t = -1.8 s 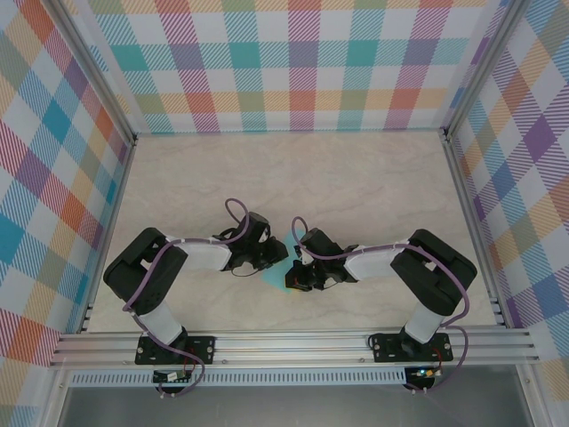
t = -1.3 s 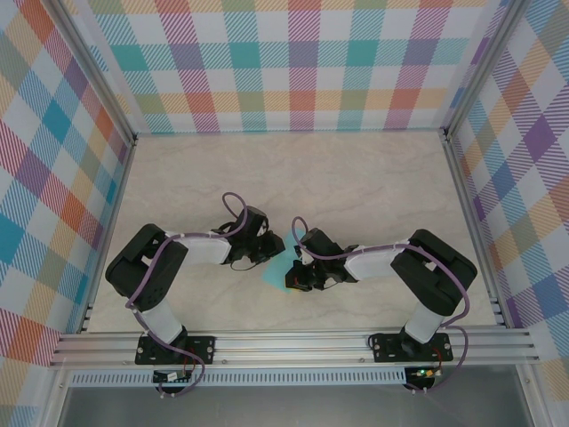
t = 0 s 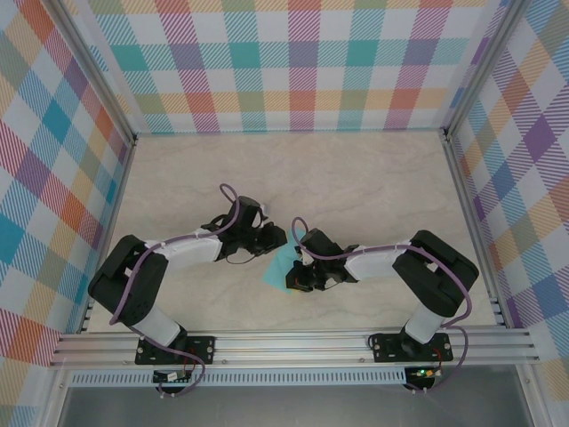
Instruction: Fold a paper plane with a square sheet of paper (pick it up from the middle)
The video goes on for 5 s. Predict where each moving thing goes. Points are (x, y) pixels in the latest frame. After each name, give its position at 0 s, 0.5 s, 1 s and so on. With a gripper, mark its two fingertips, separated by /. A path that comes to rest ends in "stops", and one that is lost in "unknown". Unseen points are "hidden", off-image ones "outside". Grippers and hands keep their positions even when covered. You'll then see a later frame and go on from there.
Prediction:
robot's left gripper: (284, 243)/(287, 241) (282, 257)/(284, 256) stops
robot's right gripper: (287, 288)/(288, 288) (287, 288)/(288, 288) (289, 285)/(292, 286) (288, 278)/(290, 279) (280, 276)/(282, 277) (283, 281)/(286, 282) (287, 288)/(290, 289) (286, 292)/(289, 293) (294, 282)/(302, 284) (304, 268)/(318, 272) (298, 258)/(313, 266)

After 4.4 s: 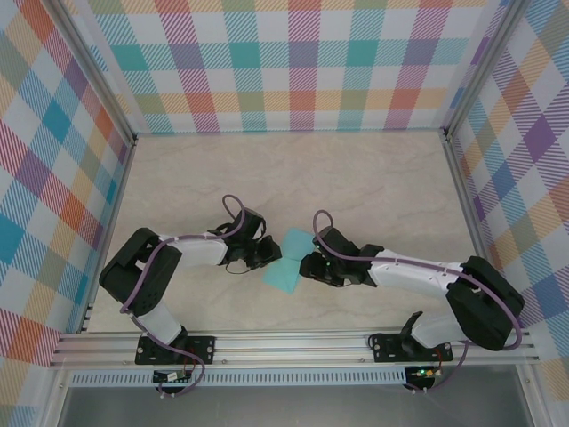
light blue paper sheet: (291, 260) (291, 260) (291, 260) (291, 260) (291, 260) (291, 260) (290, 260) (289, 259) (288, 258) (296, 256) (315, 248)
robot's left gripper: (278, 258)/(281, 257) (279, 259)/(283, 257) (267, 253)/(274, 250) (254, 259)/(266, 254) (258, 261)/(268, 257) (261, 265)/(270, 262) (263, 266)/(271, 262) (264, 268)/(272, 265) (264, 267)/(272, 264) (262, 263)/(269, 260) (255, 266)/(263, 262)
robot's right gripper: (303, 270)/(316, 274) (299, 258)/(314, 265) (292, 265)/(306, 273) (284, 269)/(299, 275) (287, 269)/(302, 276) (290, 270)/(301, 276) (292, 270)/(301, 275) (286, 264)/(295, 269) (285, 266)/(291, 269) (290, 267)/(291, 267) (313, 256)/(313, 256)

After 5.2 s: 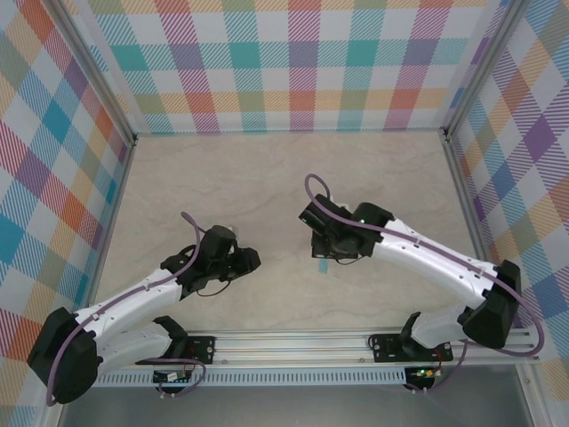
light blue paper sheet: (325, 243) (330, 262) (308, 265) (301, 269) stops
robot's left gripper: (249, 265)/(258, 261) (229, 262)/(239, 256) (221, 272)/(231, 265) (211, 269)/(222, 260) (246, 258)/(256, 252) (290, 261)/(294, 260) (286, 268)/(289, 267) stops
robot's right gripper: (324, 247)/(326, 247) (320, 264)/(323, 263) (290, 265)/(290, 265) (281, 279)/(294, 271) (308, 266)/(328, 267) (312, 276)/(327, 281) (306, 276)/(321, 282) (303, 276)/(318, 282) (303, 273)/(318, 279) (303, 273)/(317, 280) (300, 272)/(312, 278)

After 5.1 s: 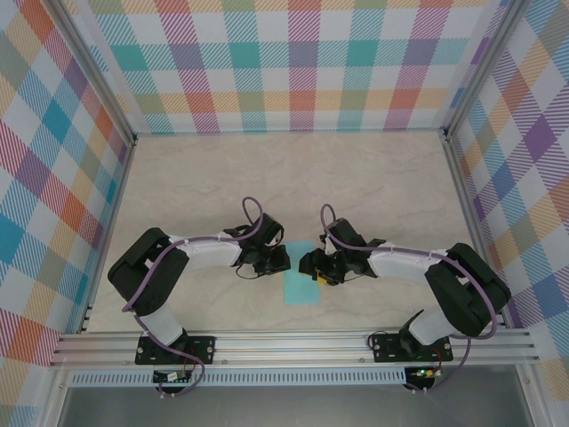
robot's left gripper: (285, 269)/(288, 268) (285, 269)/(288, 268) (285, 269)/(288, 268) (285, 269)/(288, 268) (280, 270)/(285, 269) (275, 272)/(291, 275) (295, 288)/(311, 303) (295, 282)/(301, 289) (290, 285)/(291, 285) (291, 282)/(291, 282) (292, 279)/(293, 279)
robot's right gripper: (300, 272)/(312, 278) (306, 267)/(319, 273) (299, 273)/(310, 278) (300, 261)/(311, 268) (299, 261)/(303, 263) (303, 258)/(304, 259) (303, 257)/(304, 258) (304, 259)/(306, 261) (304, 259)/(309, 263) (306, 243)/(312, 246) (295, 247)/(298, 248)

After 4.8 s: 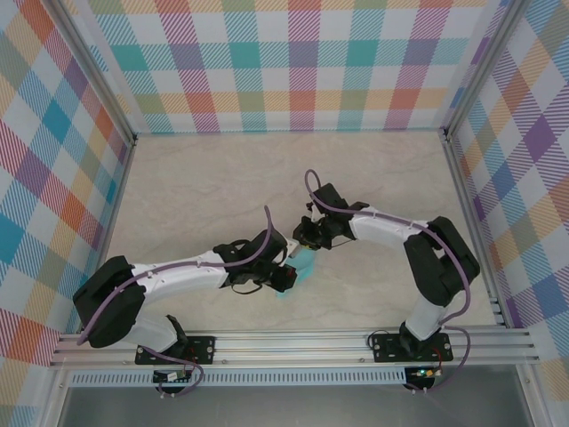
robot's right gripper: (294, 242)/(297, 244) (299, 255)/(303, 256) stops

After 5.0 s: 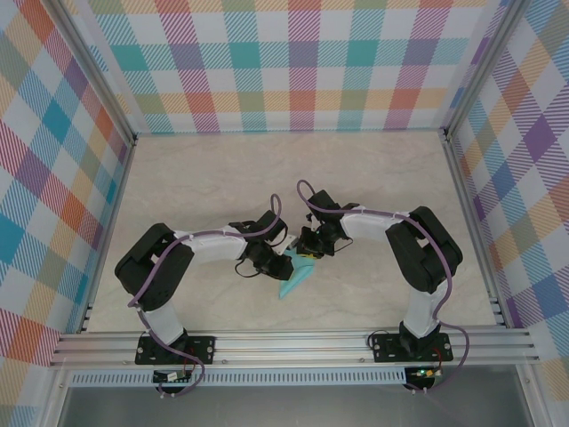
robot's right gripper: (299, 255)/(303, 256) (300, 254)/(305, 256) (308, 259)/(310, 260) (298, 268)/(299, 269) (299, 273)/(301, 274) (301, 274)/(303, 275) (304, 270)/(307, 271) (307, 265)/(310, 267) (309, 268)/(312, 269) (299, 268)/(302, 269) (297, 273)/(299, 274)

